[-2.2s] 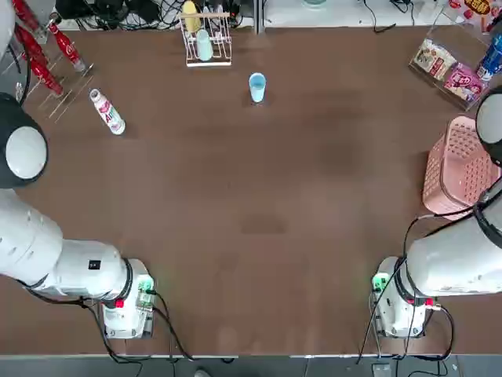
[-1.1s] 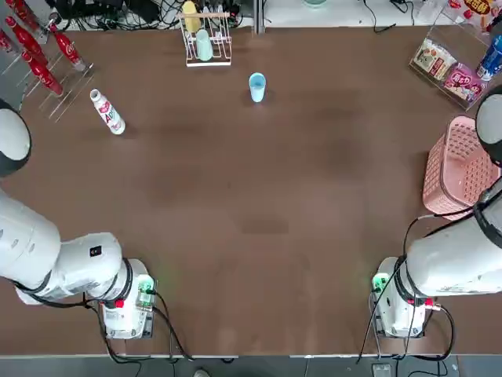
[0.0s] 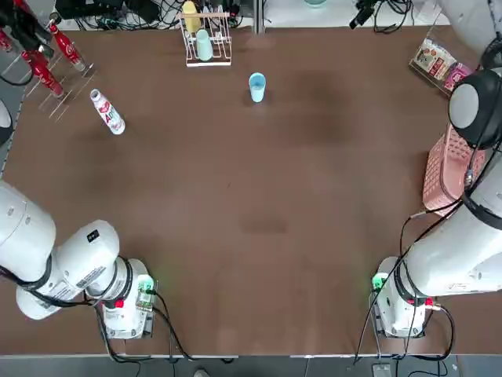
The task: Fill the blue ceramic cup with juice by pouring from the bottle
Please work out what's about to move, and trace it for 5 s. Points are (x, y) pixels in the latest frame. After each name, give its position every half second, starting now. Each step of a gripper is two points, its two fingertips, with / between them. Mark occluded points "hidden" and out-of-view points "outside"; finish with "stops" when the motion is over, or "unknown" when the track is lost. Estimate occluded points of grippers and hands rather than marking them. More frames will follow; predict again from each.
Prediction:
white and pink juice bottle: (108, 113) (108, 113) (108, 113) (108, 113) (108, 113) (108, 113) (108, 113) (110, 114) (111, 114) (110, 114) (115, 104)
left gripper: (49, 60)/(53, 38) (60, 78)/(66, 58) (72, 96)/(78, 77) (83, 111)/(89, 92) (91, 115)/(96, 96) (99, 120)/(102, 99) (106, 121)/(109, 100) (111, 122)/(115, 101) (115, 123)/(120, 103) (115, 121)/(119, 106) (120, 111)/(122, 98)
right gripper: (351, 27)/(355, 5) (326, 48)/(330, 27) (301, 70)/(304, 49) (280, 88)/(283, 67) (275, 91)/(279, 71) (271, 95)/(276, 74) (268, 97)/(273, 78) (266, 98)/(271, 78) (264, 98)/(269, 79) (262, 102)/(266, 81) (259, 105)/(262, 84)

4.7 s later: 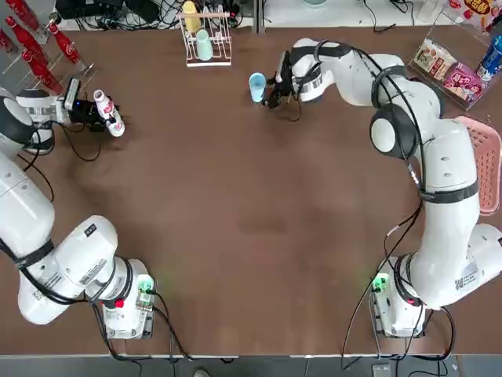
white and pink juice bottle: (110, 114) (118, 98) (139, 80) (166, 66) (184, 58) (202, 53) (218, 57) (221, 59) (222, 62) (223, 65) (225, 67)
left gripper: (115, 121)/(118, 107) (123, 104)/(125, 92) (144, 87)/(146, 75) (170, 73)/(173, 61) (188, 65)/(191, 53) (206, 60)/(209, 49) (224, 64)/(224, 51) (228, 65)/(226, 53) (229, 68)/(227, 55) (230, 71)/(229, 57) (232, 74)/(230, 59)
right gripper: (261, 103)/(264, 82) (258, 107)/(261, 86) (257, 109)/(259, 88) (255, 109)/(258, 89) stops

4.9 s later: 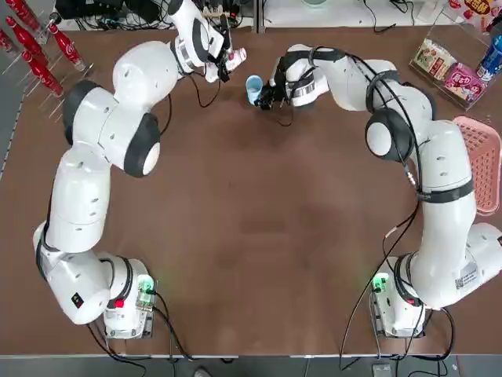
left gripper: (231, 74)/(230, 59) (233, 77)/(232, 62) (234, 79)/(234, 64) (233, 80)/(234, 64) (232, 80)/(235, 63) (233, 81)/(237, 63) (233, 80)/(238, 64) stops

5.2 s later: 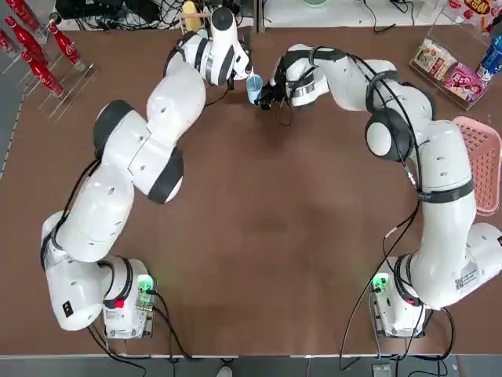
white and pink juice bottle: (231, 66) (233, 72) (229, 69) (222, 65) (216, 60) (186, 62) (149, 67) (117, 76) (106, 99) (99, 112) (94, 122)
left gripper: (234, 78)/(240, 60) (237, 80)/(242, 64) (233, 77)/(236, 61) (227, 71)/(228, 56) (222, 66)/(220, 52) (191, 69)/(190, 55) (154, 74)/(155, 60) (122, 84)/(124, 71) (111, 106)/(113, 93) (104, 119)/(106, 106) (99, 128)/(100, 115)
right gripper: (254, 103)/(256, 90) (254, 102)/(256, 90) (255, 101)/(257, 88) (255, 101)/(258, 86) (256, 100)/(259, 83) (266, 88)/(271, 70) (279, 74)/(285, 54) (296, 55)/(302, 31) (302, 42)/(308, 17) (300, 36)/(308, 14) (301, 32)/(309, 11)

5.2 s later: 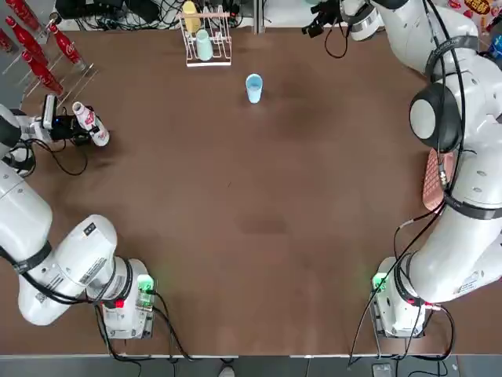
left gripper: (97, 130)/(99, 117) (100, 129)/(101, 116) (102, 130)/(103, 114) (99, 132)/(101, 111) (97, 134)/(98, 108) (91, 139)/(87, 109) (86, 137)/(84, 109) (72, 132)/(75, 106) (70, 109)/(76, 85) (77, 75)/(84, 53) (85, 42)/(93, 20)
right gripper: (302, 31)/(311, 9) (308, 27)/(317, 7) (310, 16)/(318, 0) outside outside outside (421, 6)/(450, 9) (424, 12)/(453, 15) stops

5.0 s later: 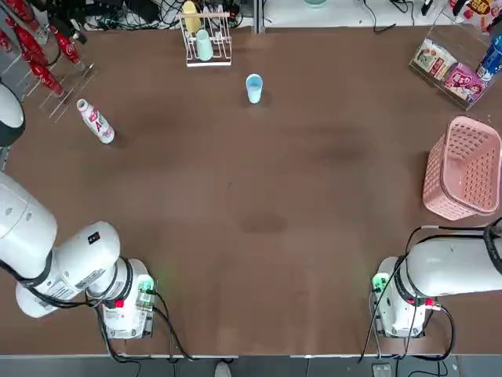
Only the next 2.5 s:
right gripper: (424, 14)/(455, 15) (427, 10)/(459, 10) (427, 7)/(459, 7) stops

